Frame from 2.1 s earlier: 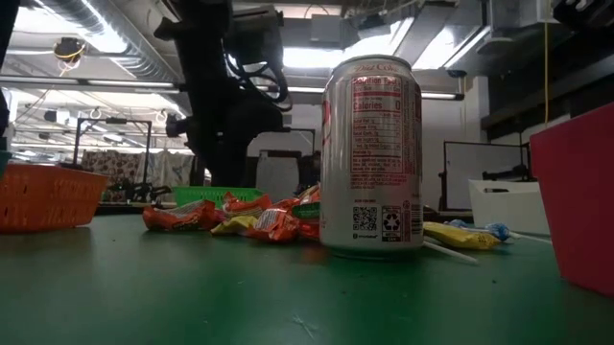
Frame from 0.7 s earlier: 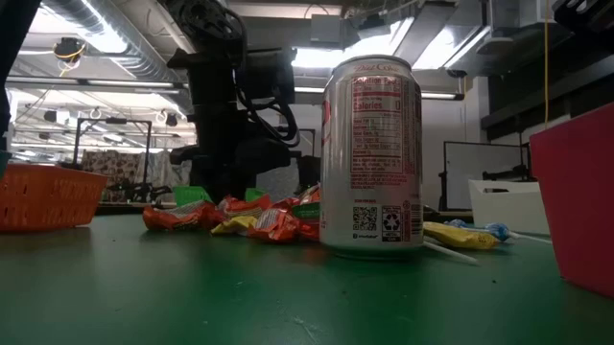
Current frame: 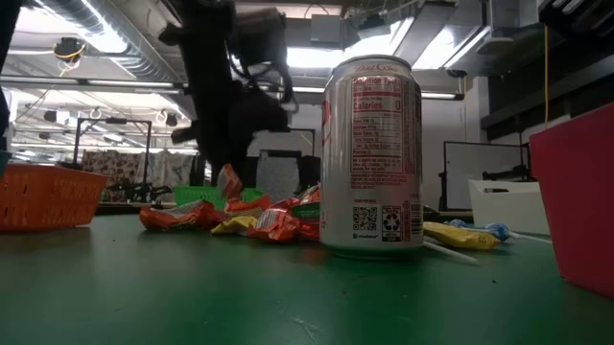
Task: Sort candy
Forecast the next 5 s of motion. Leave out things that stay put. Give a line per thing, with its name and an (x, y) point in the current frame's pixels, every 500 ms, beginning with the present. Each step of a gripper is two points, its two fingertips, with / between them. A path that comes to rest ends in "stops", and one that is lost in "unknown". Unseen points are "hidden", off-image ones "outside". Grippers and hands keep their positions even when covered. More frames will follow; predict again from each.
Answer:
orange wrapped candy: (229, 182) (238, 151) (234, 163) (228, 186) hidden hidden hidden hidden hidden hidden hidden
orange wrapped candy: (283, 208) (283, 208) (283, 208) (283, 208) (283, 208) (283, 208) (284, 209) (286, 210) (286, 210) (286, 209) (278, 171)
robot's left gripper: (238, 189)/(238, 189) (245, 158)/(245, 158) (238, 163)/(238, 163) (233, 163)/(239, 164) (244, 159)/(254, 159) (278, 145)/(282, 143) (279, 173)/(280, 172) (284, 208)/(283, 211) (283, 210)/(283, 210) (283, 206)/(283, 206) (281, 164)/(281, 164)
robot's right gripper: outside outside (429, 47)/(416, 72) (413, 89)/(404, 105) (425, 103)/(416, 117) stops

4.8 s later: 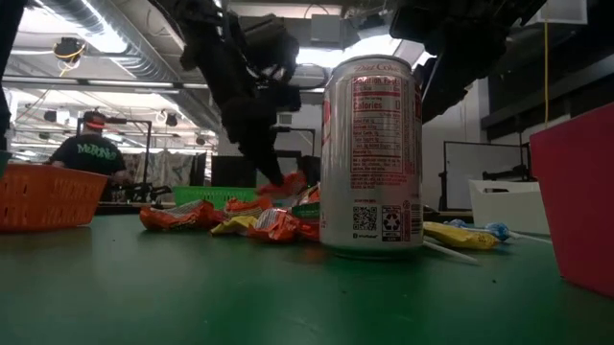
orange wrapped candy: (282, 187) (266, 155) (231, 158) hidden hidden hidden hidden hidden hidden hidden hidden
blue lollipop: (464, 228) (464, 228) (464, 228) (464, 228) (464, 228) (464, 228) (462, 228) (451, 227) (441, 208) (469, 188) (496, 167)
blue lollipop: (503, 233) (503, 233) (503, 233) (503, 233) (503, 233) (503, 233) (503, 233) (511, 233) stops
robot's left gripper: (281, 182)/(281, 182) (261, 149)/(261, 149) (225, 157)/(225, 157) (224, 157)/(229, 160) (223, 157)/(229, 160) (223, 157)/(229, 160) (223, 157)/(229, 160) (223, 157)/(229, 160) (224, 157)/(230, 160) (225, 157)/(232, 160) (234, 155)/(240, 157)
robot's right gripper: (424, 101)/(415, 116) (415, 112)/(409, 124) (432, 144)/(432, 149) (435, 145)/(437, 151) (450, 166)/(461, 173) (464, 216)/(474, 216) (464, 238)/(473, 234) (463, 236)/(464, 235) (460, 210)/(460, 210) (497, 160)/(497, 160) (531, 158)/(531, 158)

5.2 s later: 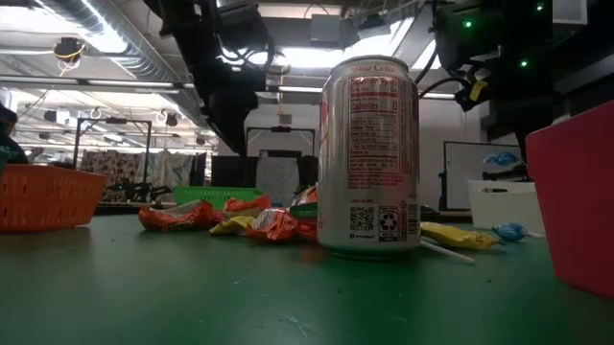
orange wrapped candy: (176, 217) (176, 217) (176, 217) (176, 217) (177, 218) (200, 196) (248, 133) (252, 133) (236, 146) hidden hidden
robot's left gripper: (240, 152)/(245, 155) (210, 159)/(213, 155) (180, 160)/(182, 155) (166, 215)/(169, 215) (159, 230)/(160, 230) (184, 204)/(184, 203) (234, 131)/(234, 130) (243, 145)/(244, 145) (228, 151)/(230, 152) stops
robot's right gripper: (533, 160)/(533, 160) (532, 164)/(534, 157) (531, 164)/(534, 156) (551, 165)/(553, 161) (553, 152)/(554, 152) (501, 106)/(501, 119) (521, 99)/(513, 117) (555, 170)/(550, 178) (558, 176)/(552, 182) (546, 204)/(541, 205) (554, 246)/(549, 238)

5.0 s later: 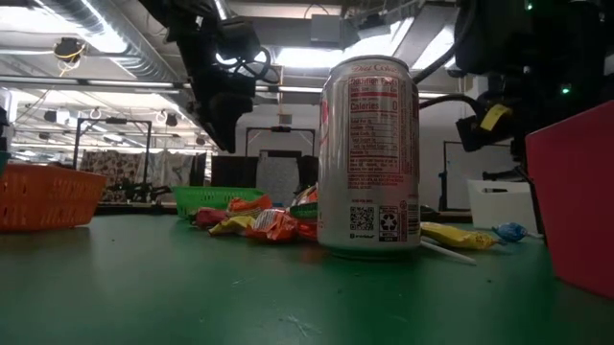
orange wrapped candy: (248, 207) (248, 207) (248, 207) (248, 207) (248, 207) (248, 207) (248, 207) (247, 208) (246, 211) (247, 210) (253, 180)
blue lollipop: (515, 233) (507, 232) (498, 202) (488, 166) (485, 140) (506, 157) (523, 172) hidden hidden hidden hidden
robot's left gripper: (227, 151)/(233, 153) (227, 151)/(233, 153) (231, 150)/(236, 152) (242, 147)/(246, 148) (248, 143)/(249, 142) (249, 137)/(249, 134) (249, 133)/(239, 128) (254, 182)/(239, 184) (250, 217)/(237, 222) (246, 218)/(245, 218) (248, 188)/(248, 188)
robot's right gripper: (554, 246)/(549, 238) (550, 244)/(550, 243) (510, 179)/(510, 178) (497, 133)/(497, 133) (519, 135)/(518, 135) (559, 157)/(559, 156) (562, 161)/(558, 155) (558, 166)/(552, 155) (556, 168)/(551, 157) (561, 169)/(556, 159) (554, 153)/(549, 143)

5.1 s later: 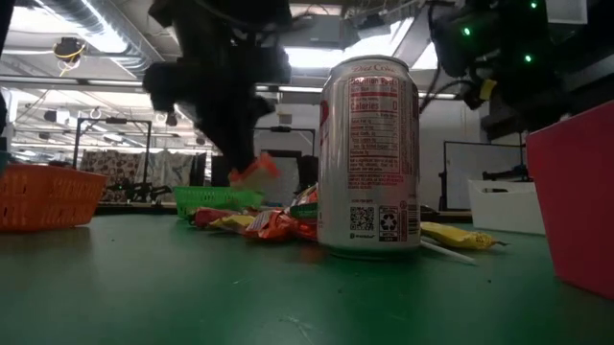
orange wrapped candy: (254, 172) (244, 161) (237, 164) (231, 167) hidden hidden hidden hidden hidden hidden hidden
robot's left gripper: (251, 172)/(251, 172) (241, 161)/(241, 161) (231, 166)/(231, 166) (228, 167)/(228, 167) (227, 166)/(229, 169) (227, 165)/(231, 169) (228, 165)/(231, 169) (229, 165)/(232, 168) (239, 162)/(241, 165) (247, 156)/(248, 158) (262, 142)/(261, 140)
robot's right gripper: (544, 147)/(539, 139) (492, 136)/(489, 136) (460, 104)/(452, 112) (453, 146)/(445, 152) (428, 165)/(424, 169) (418, 215)/(416, 211) (418, 233)/(418, 226) (422, 234)/(421, 229) (422, 231)/(422, 231) (425, 191)/(424, 191) (445, 132)/(445, 132)

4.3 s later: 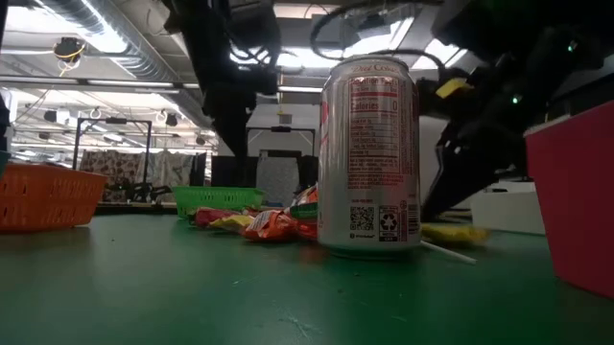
small yellow wrapped candy: (234, 223) (234, 223) (234, 223) (234, 223) (234, 223) (234, 225) (237, 225) (240, 159) hidden hidden hidden
robot's left gripper: (244, 160)/(246, 162) (253, 150)/(252, 150) (262, 134)/(261, 130) (257, 124)/(254, 119) (251, 176)/(245, 179) (249, 223)/(243, 232) (247, 234)/(246, 234) (244, 151)/(243, 151) outside outside outside
robot's right gripper: (422, 210)/(422, 210) (433, 160)/(433, 160) (473, 115)/(473, 115) (532, 132)/(532, 131) (533, 136)/(536, 131) (520, 134)/(525, 130) (490, 122)/(498, 125) (467, 122)/(468, 129) (469, 181)/(465, 182) (453, 190)/(444, 190) (449, 194)/(439, 196)

